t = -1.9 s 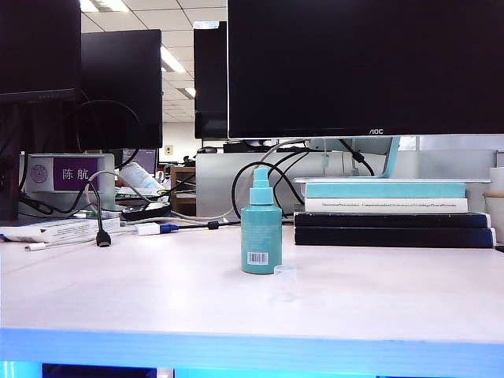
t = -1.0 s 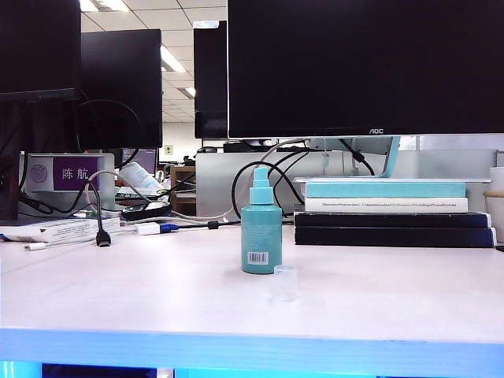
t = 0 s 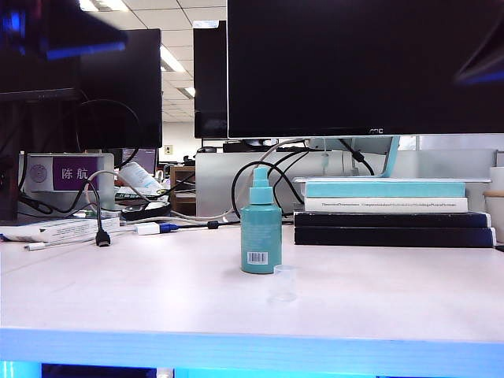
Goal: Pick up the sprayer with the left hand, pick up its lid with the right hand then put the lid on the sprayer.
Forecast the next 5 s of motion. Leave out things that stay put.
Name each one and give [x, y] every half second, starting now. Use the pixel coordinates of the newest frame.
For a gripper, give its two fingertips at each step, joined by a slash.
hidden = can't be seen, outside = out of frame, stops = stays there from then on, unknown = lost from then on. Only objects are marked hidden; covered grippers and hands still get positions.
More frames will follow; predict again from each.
clear plastic lid: [285, 283] [285, 283] [285, 283] [285, 283] [285, 283] [285, 283] [285, 283] [285, 283] [286, 281] [287, 277] [292, 275]
robot's left gripper: [129, 46]/[132, 43] [137, 115]/[137, 115] [173, 149]/[171, 149] [202, 183]/[199, 186] [234, 194]/[236, 200] [238, 211]/[239, 215] [250, 211]/[249, 216] [271, 226]/[268, 231] [275, 231]/[274, 235] stops
robot's right gripper: [462, 74]/[463, 74] [390, 126]/[390, 127] [312, 167]/[338, 187] [289, 213]/[322, 232] [266, 262]/[306, 263] [264, 281]/[304, 278] [264, 281]/[295, 279] [264, 283]/[294, 280] [264, 269]/[284, 268] [268, 272]/[282, 271] [275, 272]/[285, 271]

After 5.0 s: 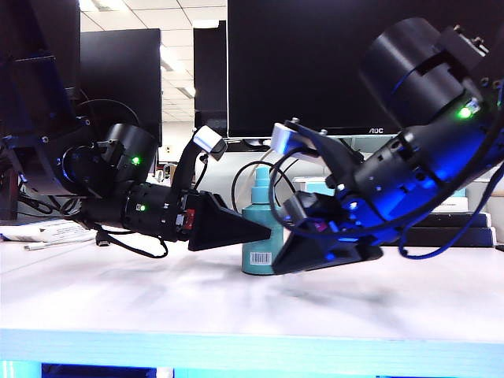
teal spray bottle: [262, 226] [262, 226] [290, 230] [296, 231] [300, 231] stops
clear plastic lid: [292, 275] [306, 174] [292, 126] [302, 145] [301, 149] [301, 151] [302, 152] [304, 152] [306, 153] [308, 152] [304, 160]
robot's left gripper: [275, 232]/[274, 235] [275, 233]/[274, 235] [302, 239]/[300, 241] [308, 241]/[305, 243] [314, 243]/[311, 245] stops
robot's right gripper: [276, 271]/[286, 271] [292, 168]/[302, 170] [281, 114]/[291, 116] [289, 133]/[298, 135] [289, 138]/[299, 140] [289, 142]/[298, 144] [289, 143]/[299, 145] [288, 134]/[298, 137] [293, 134]/[302, 136] [294, 139]/[304, 141] [290, 149]/[299, 151]

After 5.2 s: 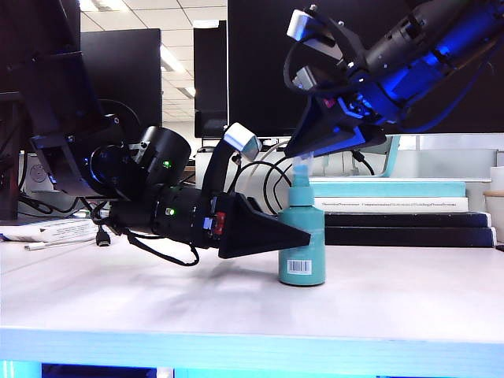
clear plastic lid: [302, 163] [298, 172] [298, 173] [294, 174] stops
robot's left gripper: [311, 244]/[310, 247] [311, 244]/[310, 247] [307, 251]/[307, 251] [257, 197]/[268, 191] [125, 120]/[150, 113] outside/[52, 4] outside outside outside outside outside
robot's right gripper: [289, 150]/[299, 152] [270, 146]/[314, 153] [281, 89]/[322, 101] [344, 28]/[386, 42] outside outside outside outside outside outside outside

